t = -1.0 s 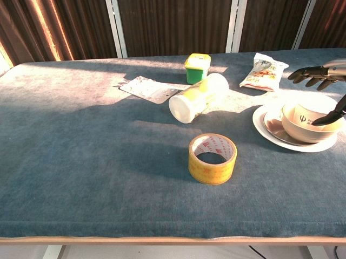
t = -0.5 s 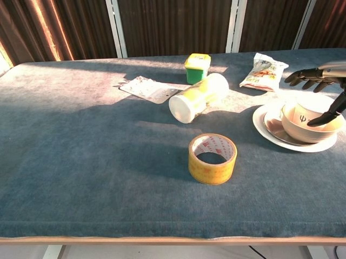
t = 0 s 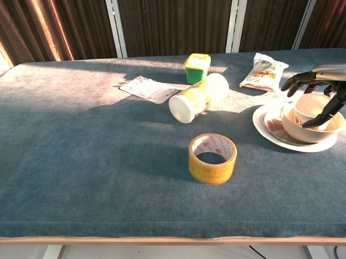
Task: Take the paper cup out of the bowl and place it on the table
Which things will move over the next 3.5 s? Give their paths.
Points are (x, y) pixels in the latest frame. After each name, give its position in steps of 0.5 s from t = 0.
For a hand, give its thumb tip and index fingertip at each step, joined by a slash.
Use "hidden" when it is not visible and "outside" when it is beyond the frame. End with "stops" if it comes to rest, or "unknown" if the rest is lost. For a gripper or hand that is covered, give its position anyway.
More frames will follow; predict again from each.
white paper cup: (313, 114) (318, 114) (321, 105) (306, 99) (301, 138) (297, 159) (295, 166) (297, 170)
small metal plate: (297, 126) (301, 129) (303, 130) stops
black five-fingered robot hand: (303, 126)/(282, 90) (303, 122)/(289, 97) (305, 108)/(298, 88) (290, 100)/(281, 79) (285, 141)/(269, 120) (287, 159)/(257, 123) (304, 138)/(261, 81) (325, 111)/(282, 47)

